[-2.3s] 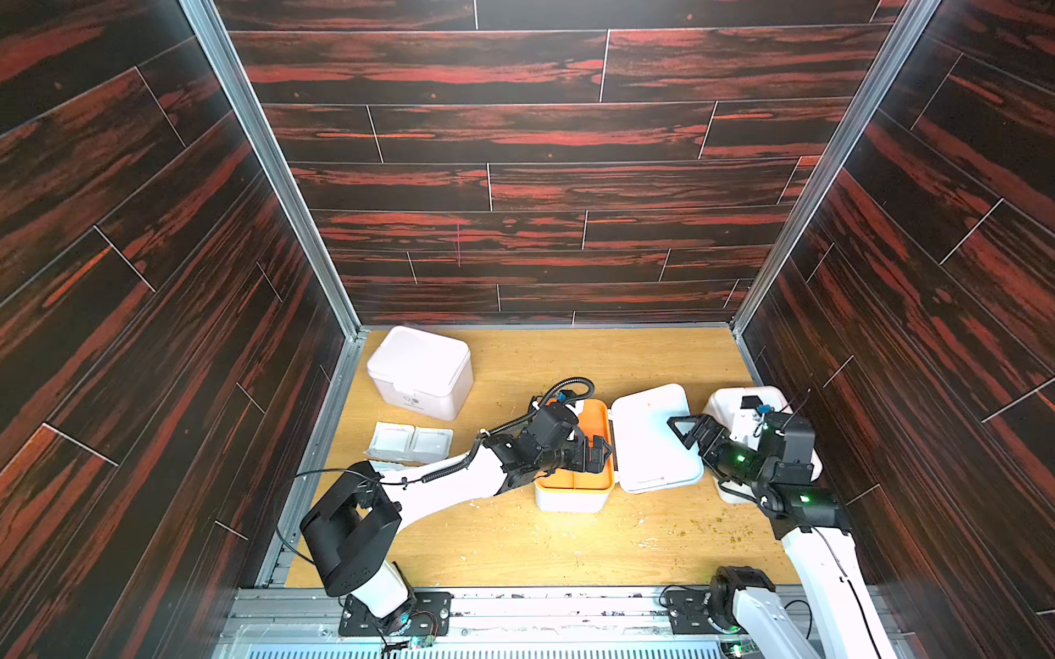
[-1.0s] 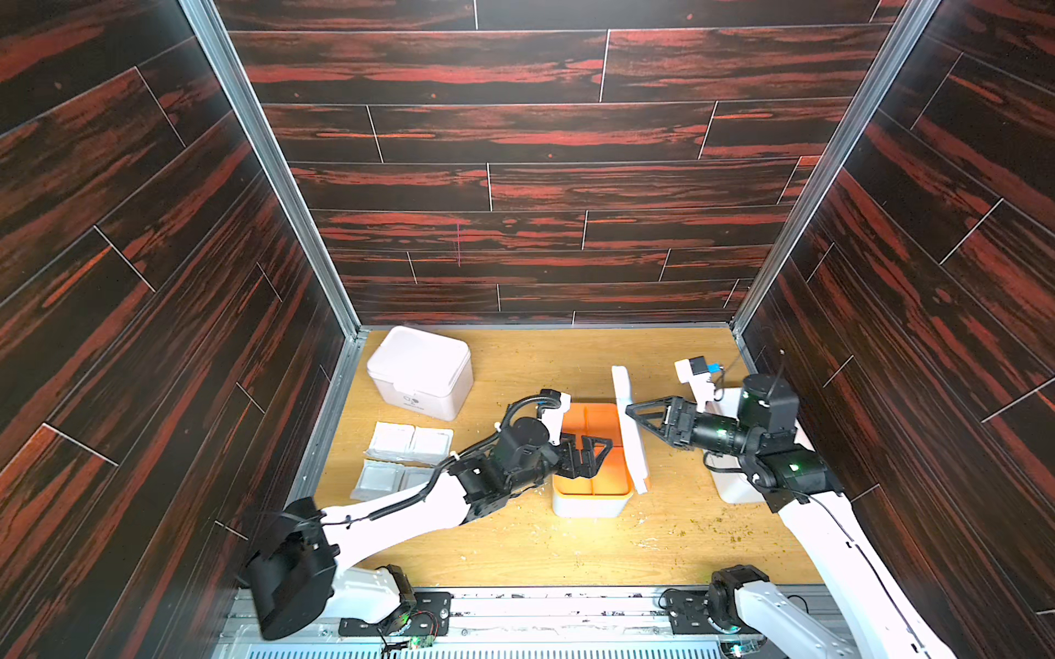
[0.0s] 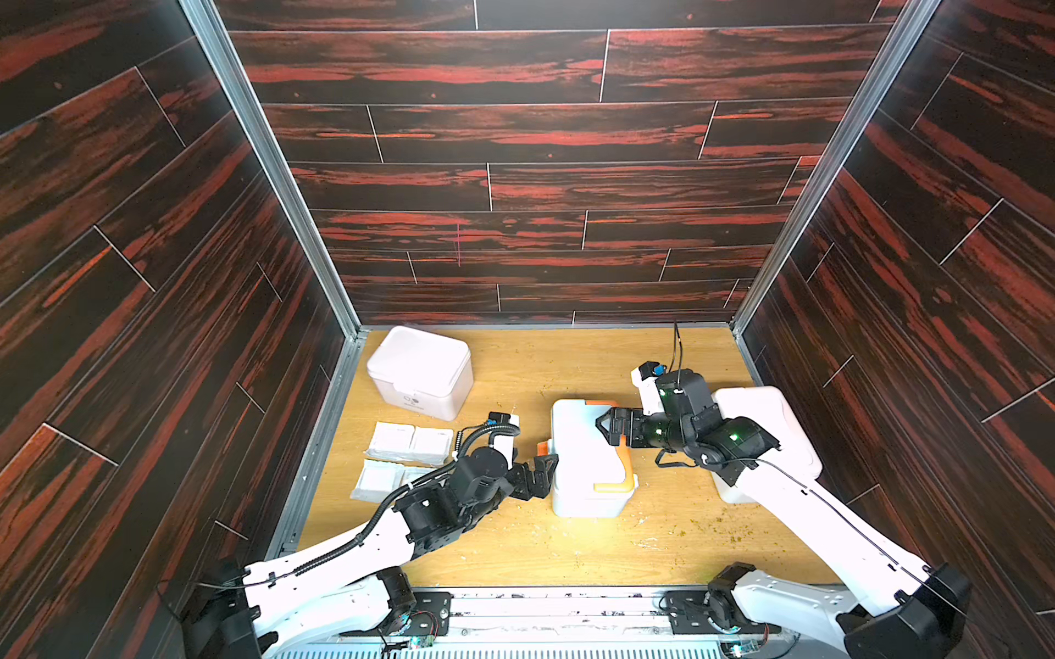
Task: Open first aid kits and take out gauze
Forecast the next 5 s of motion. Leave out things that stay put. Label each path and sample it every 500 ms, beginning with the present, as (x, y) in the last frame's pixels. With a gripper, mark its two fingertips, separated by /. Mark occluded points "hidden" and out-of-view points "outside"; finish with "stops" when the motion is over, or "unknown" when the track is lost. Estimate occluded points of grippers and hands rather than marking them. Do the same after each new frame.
robot's left gripper: (518, 451)/(557, 458) (511, 451)/(548, 452) (508, 455)/(540, 451) (516, 462)/(539, 450) (537, 462)/(550, 447) (536, 459)/(548, 444) (528, 460)/(542, 445) (511, 465)/(531, 452) (527, 464)/(546, 452) stops
robot's right gripper: (598, 422)/(635, 423) (591, 423)/(619, 427) (585, 417)/(614, 417) (576, 435)/(590, 430) (578, 447)/(584, 444) (576, 447)/(583, 444) stops

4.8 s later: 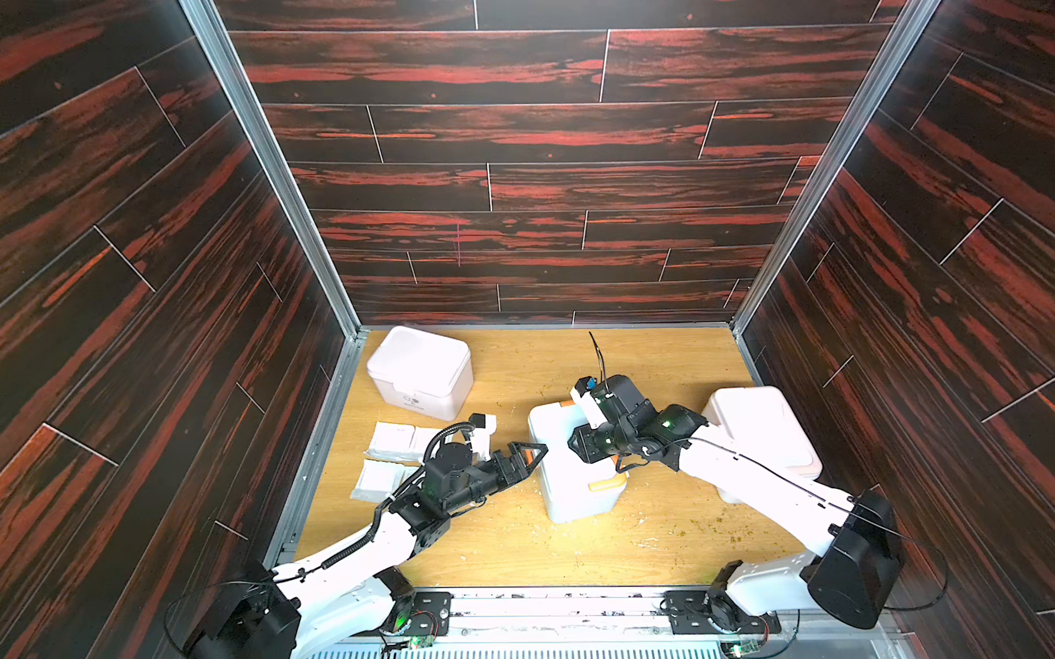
white first aid kit with orange trim: (577, 460) (577, 460) (577, 460) (580, 459) (584, 458) (593, 451) (617, 435) (622, 430) (626, 426) (637, 397) (640, 373)
robot's left gripper: (526, 461)/(547, 449) (531, 461)/(552, 449) (527, 453)/(549, 443) (537, 458)/(559, 448) (541, 460)/(566, 450) (550, 482)/(579, 480) (591, 457)/(620, 455) (587, 441)/(616, 442) (539, 426)/(576, 437) (530, 435)/(565, 445) (530, 434)/(564, 444)
robot's right gripper: (569, 445)/(584, 440) (568, 444)/(583, 439) (576, 441)/(600, 434) (585, 448)/(608, 444) (585, 442)/(619, 437) (607, 450)/(644, 448) (622, 444)/(664, 446) (635, 444)/(677, 450) (623, 468)/(659, 470) (653, 412)/(684, 417) (663, 380)/(692, 390)

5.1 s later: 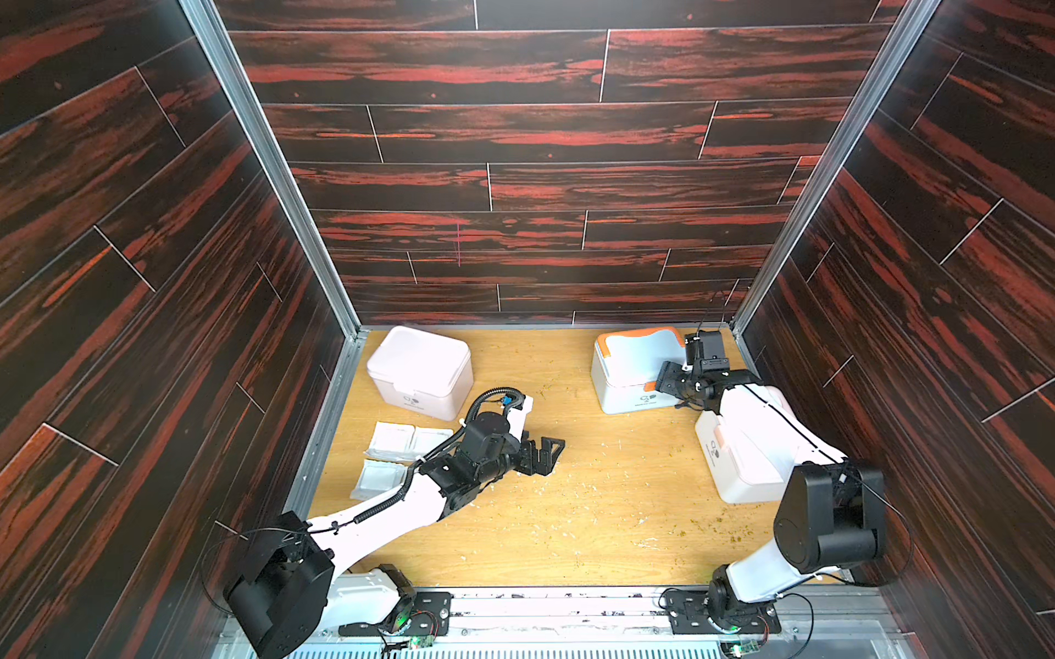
pale pink first aid kit: (420, 372) (420, 372) (420, 372) (420, 372) (420, 372) (420, 372) (420, 372) (423, 373) (471, 385) (536, 416) (569, 440)
robot's left gripper: (529, 434)/(563, 443) (515, 431)/(551, 440) (503, 426)/(540, 435) (495, 419)/(534, 426) (470, 383)/(515, 386) (413, 345)/(454, 332) (369, 346)/(403, 326) (379, 347)/(412, 331) (435, 350)/(467, 338) (505, 373)/(537, 368) (527, 398)/(557, 390)
robot's right gripper: (661, 378)/(689, 388) (628, 392)/(652, 400) (611, 372)/(631, 379) (609, 365)/(633, 373) (587, 393)/(615, 393) (537, 411)/(567, 405) (539, 430)/(573, 417) (540, 432)/(574, 418) (542, 426)/(578, 416) (565, 421)/(602, 416) (582, 421)/(620, 417)

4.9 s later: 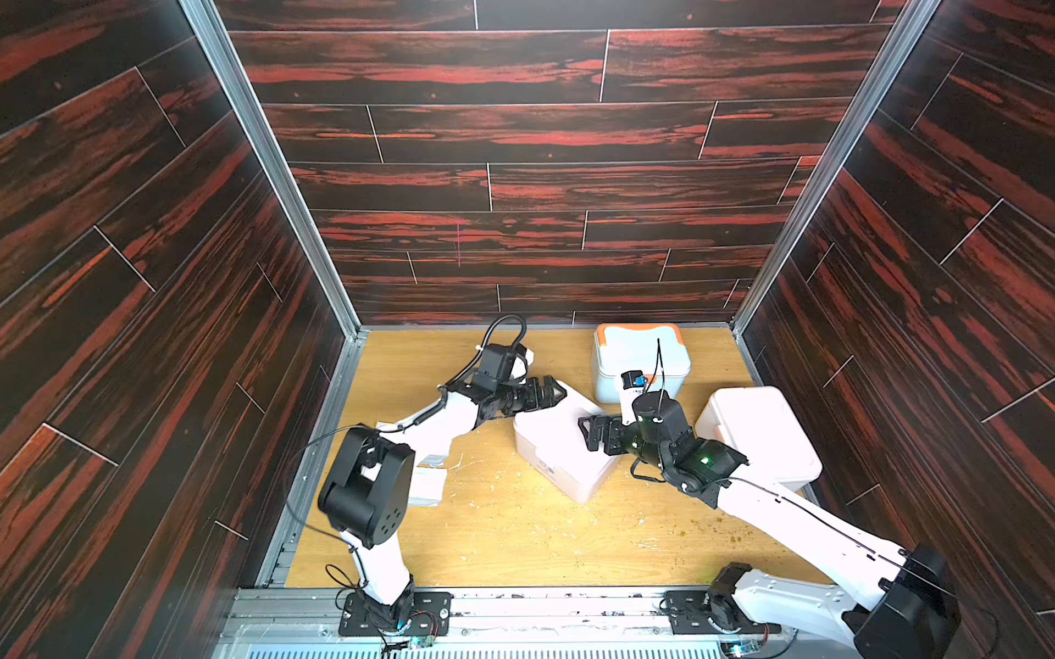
pale pink first aid kit: (569, 440) (570, 441) (569, 450) (579, 460) (607, 469) (624, 474) stops
robot's left gripper: (534, 400)/(564, 393) (504, 411)/(533, 401) (512, 432)/(539, 421) (538, 448)/(566, 441) (579, 456)/(604, 449) (582, 470)/(602, 460) (584, 468)/(596, 457) (582, 470)/(589, 459) (578, 465)/(585, 456) (586, 470)/(592, 458) (582, 475)/(588, 462)
robot's right gripper: (580, 421)/(618, 417) (588, 404)/(616, 404) (582, 436)/(605, 436) (593, 444)/(622, 445) (619, 432)/(656, 436) (616, 436)/(646, 437) (610, 452)/(628, 450) (602, 452)/(618, 449) stops

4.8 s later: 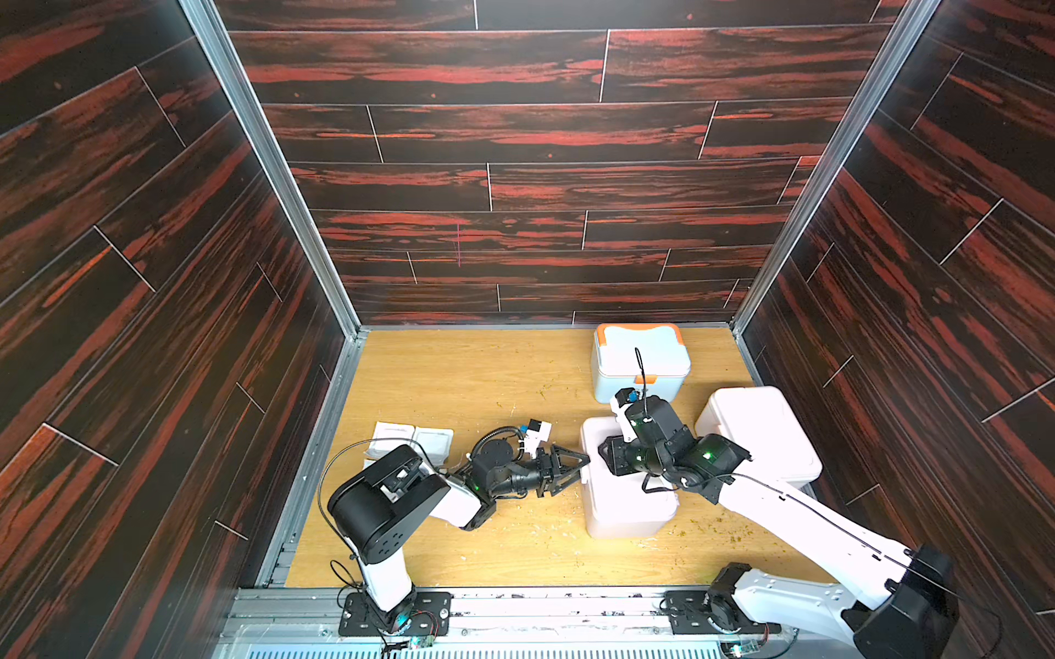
pale pink first aid kit: (628, 476) (627, 477) (626, 478) (626, 478) (626, 478) (626, 478) (626, 478) (619, 478) (604, 479) (589, 479) (585, 478)
robot's left gripper: (584, 472)/(590, 460) (580, 475)/(586, 463) (577, 471)/(583, 459) (555, 474)/(574, 462) (562, 463)/(594, 457) (548, 475)/(580, 470) (541, 478)/(572, 473) (560, 464)/(588, 458) (553, 467)/(581, 460) (541, 470)/(569, 463) (542, 473)/(570, 465)
robot's right gripper: (599, 451)/(615, 449) (597, 449)/(612, 446) (596, 449)/(611, 447) (601, 452)/(626, 449) (623, 453)/(658, 453) (625, 455)/(659, 455) (627, 453)/(661, 454) (637, 456)/(663, 462) (614, 456)/(632, 460) (606, 462)/(623, 465) (604, 462)/(622, 465)

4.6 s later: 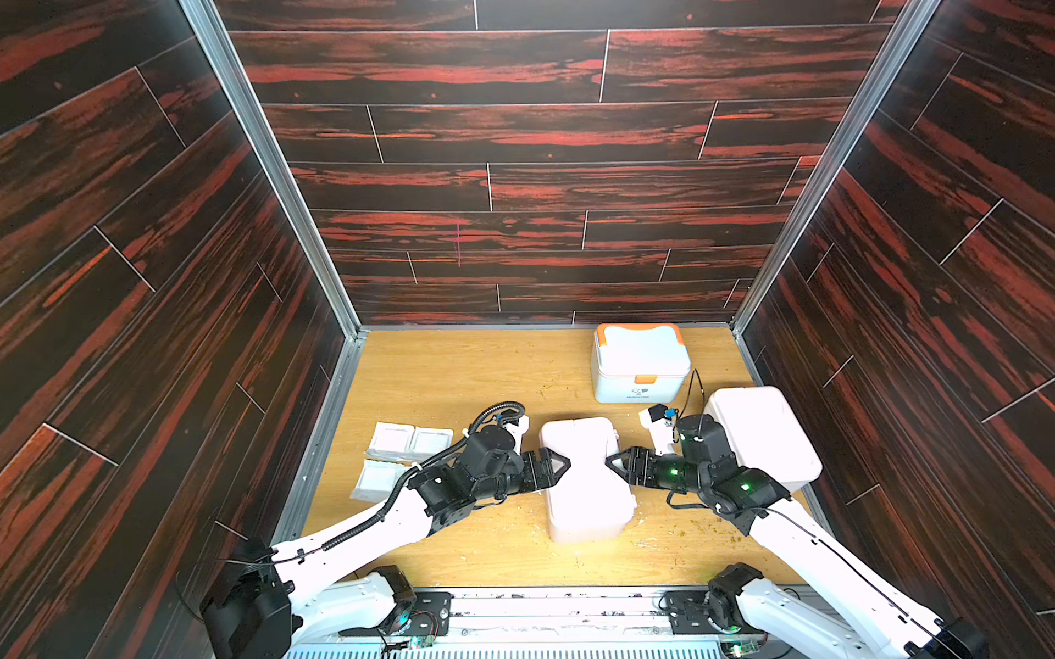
robot's left gripper: (541, 471)/(569, 464) (542, 472)/(569, 464) (538, 471)/(564, 459) (538, 473)/(565, 463) (541, 471)/(567, 460) (555, 453)/(573, 440) (576, 429)/(594, 414) (646, 398)/(671, 385) (577, 443)/(606, 434) (530, 467)/(559, 456) (536, 469)/(564, 458)
robot's right gripper: (606, 462)/(623, 465) (604, 462)/(621, 464) (597, 456)/(615, 458) (593, 458)/(617, 459) (591, 460)/(617, 463) (601, 454)/(633, 457) (637, 445)/(671, 450) (679, 445)/(716, 454) (639, 451)/(672, 454) (611, 462)/(631, 464) (605, 463)/(623, 465)

